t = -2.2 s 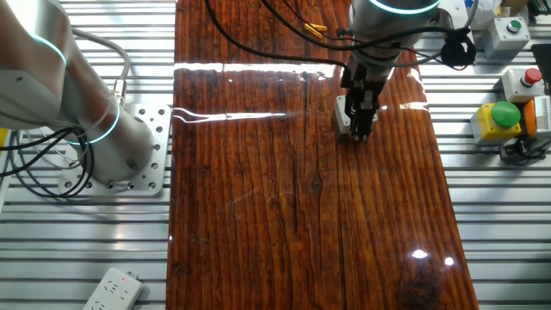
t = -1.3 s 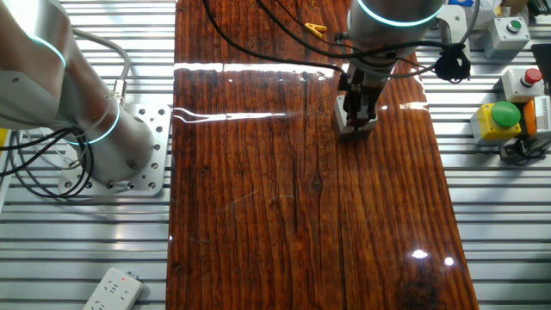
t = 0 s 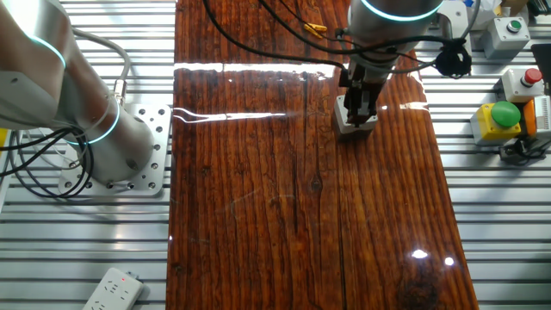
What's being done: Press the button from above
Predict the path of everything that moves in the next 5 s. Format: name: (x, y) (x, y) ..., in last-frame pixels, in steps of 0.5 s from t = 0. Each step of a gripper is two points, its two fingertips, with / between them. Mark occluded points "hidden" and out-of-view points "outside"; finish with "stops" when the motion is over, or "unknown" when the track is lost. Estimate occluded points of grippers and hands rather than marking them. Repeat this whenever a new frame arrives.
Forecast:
gripper: (353, 100)/(353, 118) (352, 99)/(352, 117) (353, 96)/(353, 118) (354, 86)/(355, 123) (352, 83)/(353, 120) (352, 77)/(353, 114) (351, 79)/(353, 115) (351, 85)/(353, 111) (352, 96)/(352, 106) (356, 101)/(356, 110) (356, 96)/(358, 118)

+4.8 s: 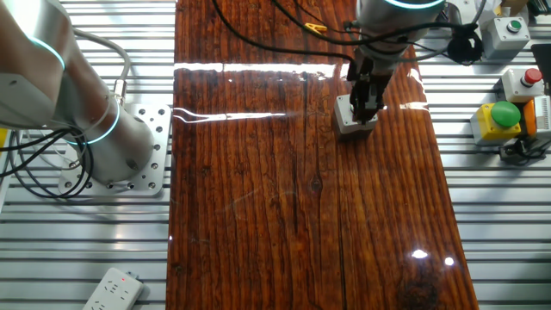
gripper: (356, 97)/(357, 114) (358, 96)/(360, 123) (358, 95)/(361, 128) (361, 99)/(366, 135) (365, 105)/(369, 142) (366, 107)/(371, 144) (366, 107)/(373, 141) stops

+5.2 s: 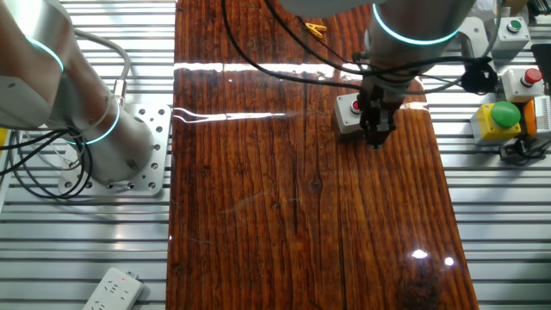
gripper: (365, 110)/(369, 138) (367, 110)/(371, 138) (366, 110)/(371, 138) (367, 111)/(371, 138) (367, 111)/(371, 138) (370, 105)/(377, 141) (383, 106)/(392, 143) (393, 102)/(401, 138) (391, 99)/(397, 135) (387, 98)/(391, 134) (381, 99)/(386, 135)

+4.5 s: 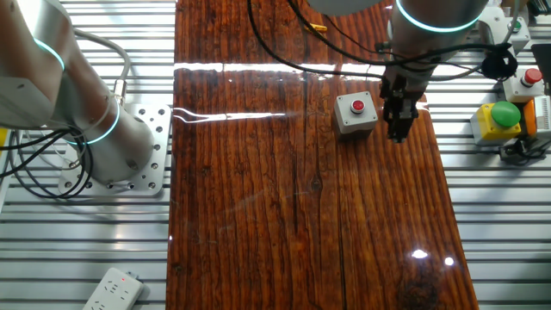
gripper: (387, 98)/(392, 134) (382, 98)/(387, 134) (379, 102)/(383, 138) (380, 102)/(383, 138) (379, 103)/(380, 139) (371, 112)/(372, 139) (367, 116)/(367, 144) (370, 116)/(369, 144) (374, 113)/(371, 140) (372, 112)/(373, 140) (369, 111)/(376, 137)

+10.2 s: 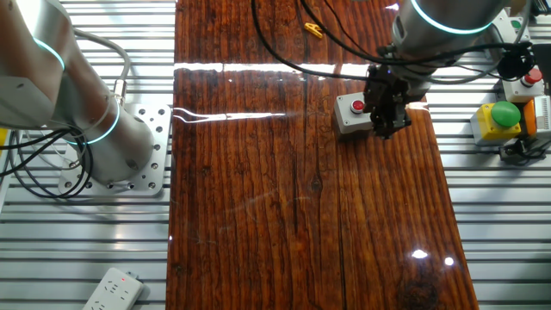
gripper: (368, 112)/(374, 130) (369, 108)/(374, 126) (368, 95)/(375, 121) (370, 88)/(375, 114) (370, 90)/(376, 116) (369, 94)/(375, 120) (367, 97)/(373, 123) (366, 100)/(372, 125) (365, 102)/(371, 127) stops

